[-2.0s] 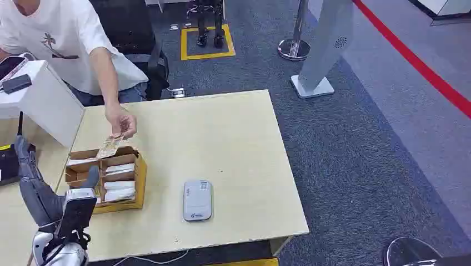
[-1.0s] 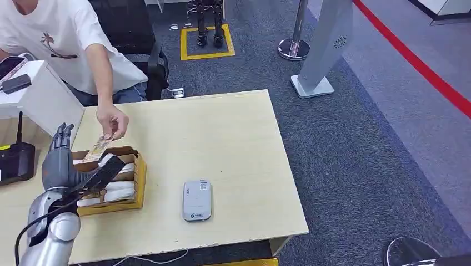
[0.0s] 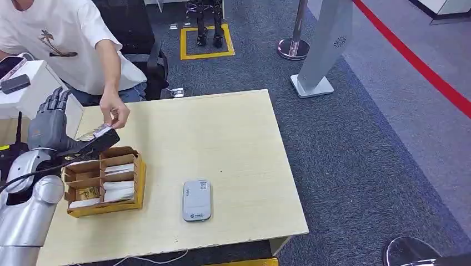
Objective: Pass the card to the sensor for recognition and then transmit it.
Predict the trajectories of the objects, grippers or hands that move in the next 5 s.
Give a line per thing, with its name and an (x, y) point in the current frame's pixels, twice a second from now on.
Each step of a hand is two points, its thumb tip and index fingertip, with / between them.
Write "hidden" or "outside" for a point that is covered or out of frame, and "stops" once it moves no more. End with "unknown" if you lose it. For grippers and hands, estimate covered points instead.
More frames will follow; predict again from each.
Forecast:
yellow printed card: (93, 133) (89, 127) (85, 122) (88, 126) (111, 128) (142, 134) (153, 142) (160, 156) (164, 160) (168, 164) (179, 165)
left robot hand: (94, 143)/(70, 90) (87, 135)/(75, 103) (79, 127)/(79, 116) (82, 128)/(86, 121) (104, 130)/(110, 123) (135, 136)/(142, 129) (147, 144)/(153, 137) (152, 157)/(158, 151) (157, 161)/(163, 154) (161, 165)/(167, 158) (173, 166)/(179, 159)

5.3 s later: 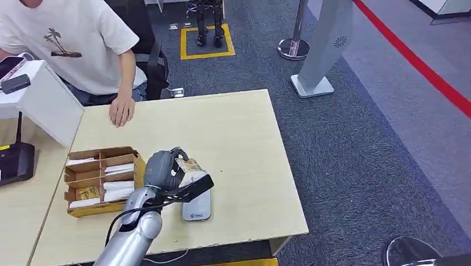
yellow printed card: (188, 165) (185, 177) (164, 200) (134, 210) (131, 196) (163, 165) (179, 164) (189, 175) (193, 183) (194, 196) (194, 203)
yellow printed card: (88, 194) (88, 194) (88, 194) (88, 194) (94, 191) (124, 184) (124, 184) (124, 185) (113, 193) (95, 194) (86, 194)
left robot hand: (181, 166)/(187, 159) (178, 178)/(184, 172) (156, 202)/(162, 194) (127, 212)/(133, 204) (126, 198)/(132, 190) (158, 167)/(163, 159) (173, 165)/(179, 158) (183, 177)/(189, 170) (188, 185)/(194, 178) (189, 198)/(195, 191) (189, 205)/(195, 198)
human hand: (110, 118)/(114, 124) (110, 118)/(114, 124) (111, 118)/(114, 124) (111, 118)/(114, 124) (112, 118)/(115, 124) (111, 118)/(114, 125) (99, 137)/(100, 145) (109, 179)/(117, 186) (96, 194)/(105, 201) (86, 184)/(89, 190) (96, 166)/(109, 175)

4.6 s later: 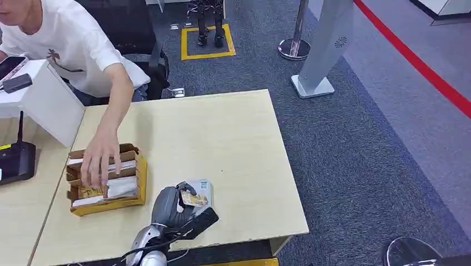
yellow printed card: (194, 199) (193, 204) (187, 211) (176, 216) (165, 207) (139, 178) (91, 150) (57, 135) (48, 128) (84, 121) (87, 123)
yellow printed card: (91, 193) (85, 195) stops
yellow cardboard box with dividers: (107, 179) (102, 182) stops
left robot hand: (189, 201)/(195, 194) (189, 206)/(195, 199) (183, 213)/(188, 205) (172, 217)/(177, 210) (160, 209)/(166, 201) (134, 180)/(139, 173) (87, 153)/(92, 145) (51, 139)/(54, 132) (46, 135)/(37, 120) (58, 142)/(18, 105) (59, 146)/(20, 101)
human hand: (84, 181)/(86, 187) (99, 163)/(115, 172) (116, 141)/(135, 150) (125, 129)/(137, 136) (126, 129)/(137, 136) (125, 125)/(137, 134) (102, 126)/(106, 134) (70, 126)/(73, 131) (57, 123)/(63, 127) (88, 113)/(93, 116) (86, 115)/(90, 124)

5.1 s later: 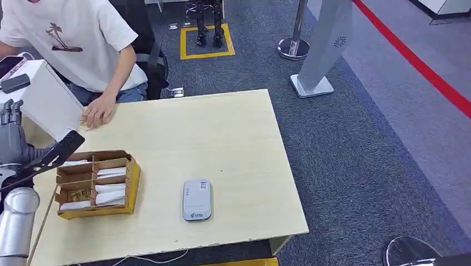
left robot hand: (59, 147)/(21, 101) (37, 160)/(0, 125) (62, 192)/(34, 143) (77, 204)/(49, 158) (90, 218)/(63, 172) (92, 235)/(67, 188) (98, 228)/(77, 182) (106, 218)/(88, 175) (107, 216)/(94, 172) (105, 218)/(93, 174) (102, 222)/(90, 178)

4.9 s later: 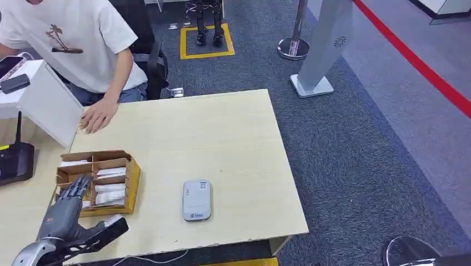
yellow printed card: (82, 195) (82, 196) (86, 201) (95, 205) (72, 183) (49, 160) (7, 125) (4, 116) (28, 107) (49, 104) (85, 125)
left robot hand: (103, 221)/(91, 177) (99, 222)/(89, 183) (92, 216)/(93, 198) (83, 209)/(88, 203) (59, 186)/(63, 179) (35, 164)/(38, 156) (0, 130)/(1, 121) (0, 121)/(0, 113) (13, 112)/(15, 106) (27, 107)/(13, 108) (56, 141)/(18, 105)
human hand: (80, 118)/(81, 129) (80, 118)/(81, 129) (80, 118)/(81, 129) (80, 118)/(81, 129) (80, 118)/(81, 129) (80, 118)/(81, 129) (66, 104)/(67, 122) (20, 102)/(24, 112) (38, 99)/(43, 105) (57, 99)/(60, 104) (91, 120)/(93, 126)

